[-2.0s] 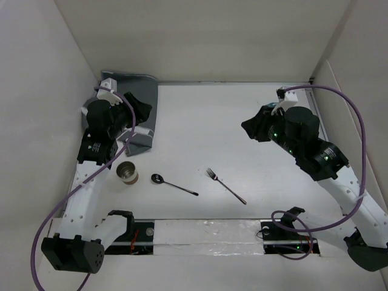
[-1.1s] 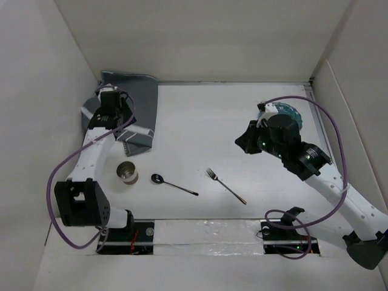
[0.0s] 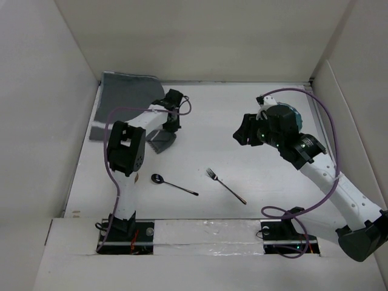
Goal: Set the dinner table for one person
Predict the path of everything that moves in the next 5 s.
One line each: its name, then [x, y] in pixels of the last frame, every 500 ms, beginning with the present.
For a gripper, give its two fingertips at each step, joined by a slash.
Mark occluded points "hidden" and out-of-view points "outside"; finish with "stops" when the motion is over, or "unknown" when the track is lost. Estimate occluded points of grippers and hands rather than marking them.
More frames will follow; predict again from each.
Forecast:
grey striped cloth placemat: [130, 111] [164, 121] [164, 121] [164, 121] [164, 121] [181, 122] [185, 124] stops
robot's left gripper: [173, 131]/[174, 131] [197, 121]/[205, 121] [154, 131]/[159, 129] [132, 134]/[141, 129] [136, 133]/[140, 131] [159, 113]/[162, 112] [168, 112]/[169, 112] [155, 150]/[161, 145] [164, 165]/[173, 154] [165, 167]/[171, 159] [163, 169]/[168, 161]
robot's right gripper: [233, 135]/[243, 134] [238, 133]/[239, 133] [228, 138]/[237, 139] [219, 141]/[227, 145] [213, 139]/[215, 141] [232, 130]/[232, 130] [239, 142]/[240, 143] [236, 142]/[240, 145] stops

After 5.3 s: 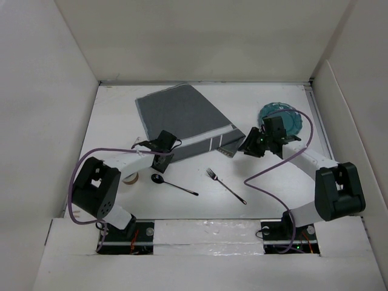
grey striped cloth placemat: [186, 124] [186, 123] [187, 121] [193, 112] [197, 98] [204, 73] [193, 112] [193, 124] [195, 127] [196, 130] [196, 131]
robot's left gripper: [164, 166]/[168, 160] [162, 159]/[163, 158] [161, 154]/[162, 153] [152, 85]/[153, 84] [132, 50]/[133, 49] [132, 44]/[133, 43] [139, 132]/[140, 131] [142, 149]/[143, 148] [142, 152]/[143, 151] [140, 138]/[145, 134] [150, 121]/[153, 120]
robot's right gripper: [239, 149]/[243, 152] [235, 155]/[241, 158] [230, 154]/[230, 154] [250, 119]/[250, 119] [265, 72]/[265, 72] [274, 39]/[274, 39] [249, 134]/[249, 134] [249, 151]/[249, 151] [250, 160]/[252, 160] [260, 137]/[268, 141] [272, 140]/[277, 146]

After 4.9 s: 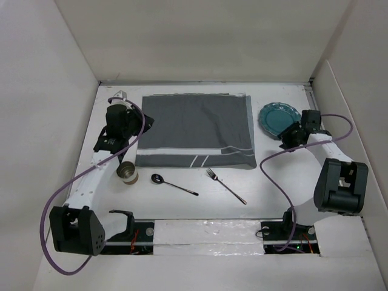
teal plate: [280, 119] [280, 119] [280, 119] [280, 119] [279, 119] [280, 115] [241, 111] [207, 115] [194, 124] [193, 130] [194, 130]
robot's left gripper: [149, 121]/[152, 119] [161, 134]/[164, 133] [162, 142]/[165, 140] [159, 132]/[161, 130] [159, 122]/[161, 121] [158, 120]/[161, 119] [157, 101]/[163, 100] [140, 109]/[150, 107] [139, 115]/[149, 114] [138, 115]/[147, 113] [141, 101]/[143, 100]
robot's right gripper: [274, 139]/[279, 145] [250, 155]/[254, 159] [257, 153]/[258, 154] [278, 136]/[285, 145] [283, 130]/[285, 140] [284, 125]/[284, 125] [270, 109]/[270, 109] [211, 131]/[211, 131] [207, 129]/[207, 129] [209, 129]/[217, 136] [194, 124]/[194, 124]

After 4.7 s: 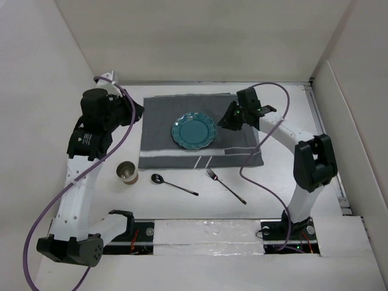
white cup with brown band: [127, 173] [127, 173] [127, 173] [89, 205] hidden hidden [101, 191] [110, 189] [130, 187] [147, 187] [158, 188]
robot's left gripper: [140, 108]/[143, 107] [138, 105]/[141, 103] [110, 117]/[117, 114] [114, 124]/[122, 121] [110, 131]/[118, 126] [105, 156]/[110, 151] [105, 172]/[118, 158] [85, 169]/[97, 157] [105, 170]/[121, 158] [126, 171]/[139, 163] [134, 149]/[135, 148]
robot's right gripper: [218, 124]/[221, 126] [160, 145]/[162, 145] [129, 173]/[140, 171] [134, 164]/[134, 164] [157, 140]/[157, 140] [186, 175]/[186, 175] [205, 190]/[207, 189] [212, 187]/[215, 186] [212, 192]/[215, 191] [209, 191]/[214, 189] [176, 178]/[182, 176]

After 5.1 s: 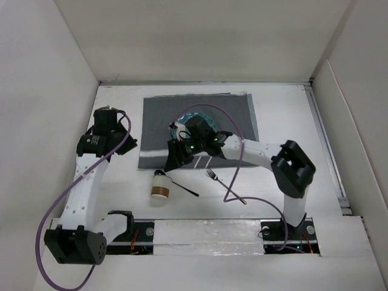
white cup with brown band: [161, 188] [168, 190] [174, 184] [187, 134] [235, 84] [241, 97] [241, 105] stops
robot's left gripper: [135, 145]/[136, 144] [131, 146]/[139, 141] [132, 147]/[139, 143] [135, 150]/[143, 146] [145, 163]/[152, 161] [146, 164]/[154, 161] [148, 160]/[155, 157] [152, 152]/[154, 151] [146, 126]/[150, 125] [135, 130]/[140, 128] [129, 136]/[135, 133]
robot's right gripper: [165, 171]/[171, 168] [165, 179]/[171, 177] [168, 186]/[168, 186] [187, 101]/[187, 101] [234, 81]/[234, 81] [240, 90]/[240, 90] [235, 97]/[239, 97] [237, 86]/[237, 86] [188, 170]/[197, 166] [176, 188]/[182, 182] [174, 186]/[179, 181]

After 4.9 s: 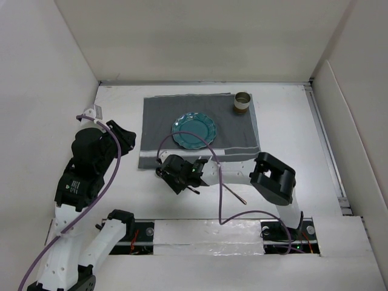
dark metal spoon: [176, 181] [178, 157] [195, 141] [223, 129] [229, 128] stops
dark metal fork: [226, 186] [226, 186] [226, 186] [226, 186] [226, 186] [226, 186] [224, 187] [198, 175] [158, 139] [157, 136] [161, 133]
robot's left gripper: [129, 135]/[135, 133] [129, 135]/[134, 133] [137, 135]/[142, 133] [141, 138]/[146, 136] [143, 137]/[148, 135] [149, 135]/[150, 135] [150, 135]/[152, 135] [147, 138]/[149, 137] [136, 151]/[142, 148] [137, 160]/[143, 158] [137, 159]/[143, 157]
robot's right gripper: [174, 187]/[180, 181] [175, 182]/[175, 182] [223, 112]/[223, 112] [230, 125]/[230, 125] [230, 127]/[233, 127] [225, 183]/[231, 183] [223, 189]/[230, 188] [205, 187]/[205, 187] [156, 140]/[156, 140] [160, 133]/[160, 133] [163, 135]/[163, 135]

